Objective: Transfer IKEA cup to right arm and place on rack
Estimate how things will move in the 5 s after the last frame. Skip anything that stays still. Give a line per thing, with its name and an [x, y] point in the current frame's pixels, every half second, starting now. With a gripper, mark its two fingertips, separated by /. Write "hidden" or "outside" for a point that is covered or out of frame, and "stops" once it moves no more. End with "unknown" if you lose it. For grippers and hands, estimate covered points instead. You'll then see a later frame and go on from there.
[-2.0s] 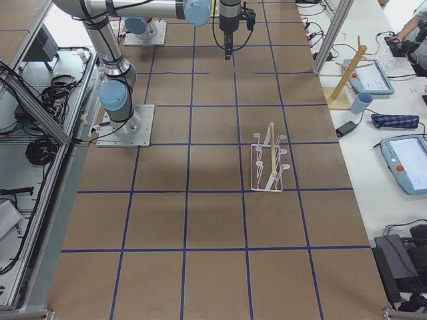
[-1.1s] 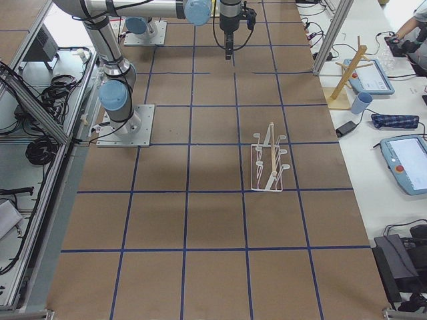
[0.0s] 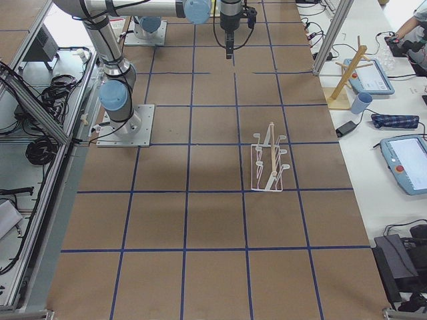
robot's left gripper: outside outside outside outside outside [232, 0]/[223, 2] [229, 1]/[221, 3] [225, 4]/[223, 5] [225, 3]/[224, 3] outside outside

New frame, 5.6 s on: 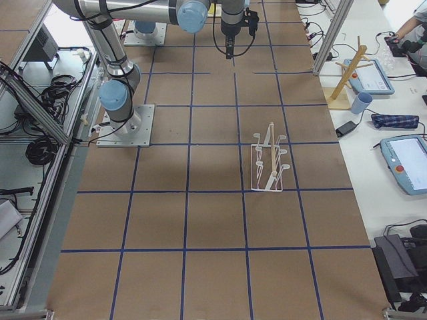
robot's left gripper: [241, 0]/[241, 0] [238, 4]/[238, 4] [237, 7]/[237, 7] [237, 5]/[238, 5] outside [232, 3]/[233, 3] [234, 1]/[235, 0] stops
robot's right gripper: [229, 41]/[229, 58] [233, 17]/[231, 39] outside/[233, 14] outside/[233, 10] outside/[235, 13] outside/[239, 9] outside/[239, 10] outside/[238, 9] outside/[237, 8] outside/[235, 6] outside/[237, 1]

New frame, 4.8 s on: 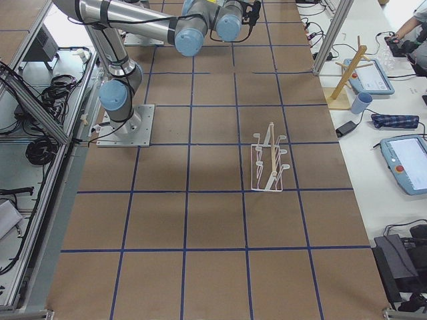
light blue cup: hidden hidden hidden hidden [240, 41] [243, 78] [251, 101] [257, 120] [258, 128] [259, 136] [258, 139]
robot's left gripper: [235, 1]/[235, 0] [234, 2]/outside [230, 5]/outside [229, 6]/outside outside outside outside outside stops
robot's right gripper: outside/[236, 4] outside/[237, 1] outside/[239, 2] outside/[241, 11] [241, 33]/[240, 48] [243, 69]/[243, 80] [253, 99]/[253, 110] [257, 114]/[257, 125] [258, 123]/[257, 134] [260, 128]/[260, 140] [259, 123]/[258, 139]

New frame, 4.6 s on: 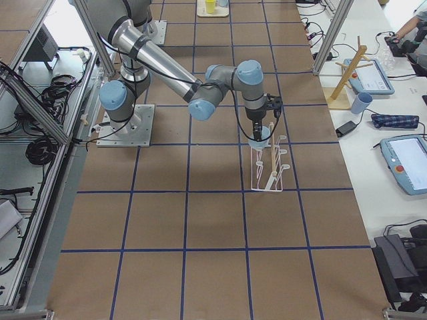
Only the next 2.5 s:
robot's right gripper: [260, 128]/[260, 141] [257, 120]/[256, 136] [240, 93]/[239, 109] [233, 58]/[234, 74] [228, 41]/[229, 55] [226, 38]/[228, 51]

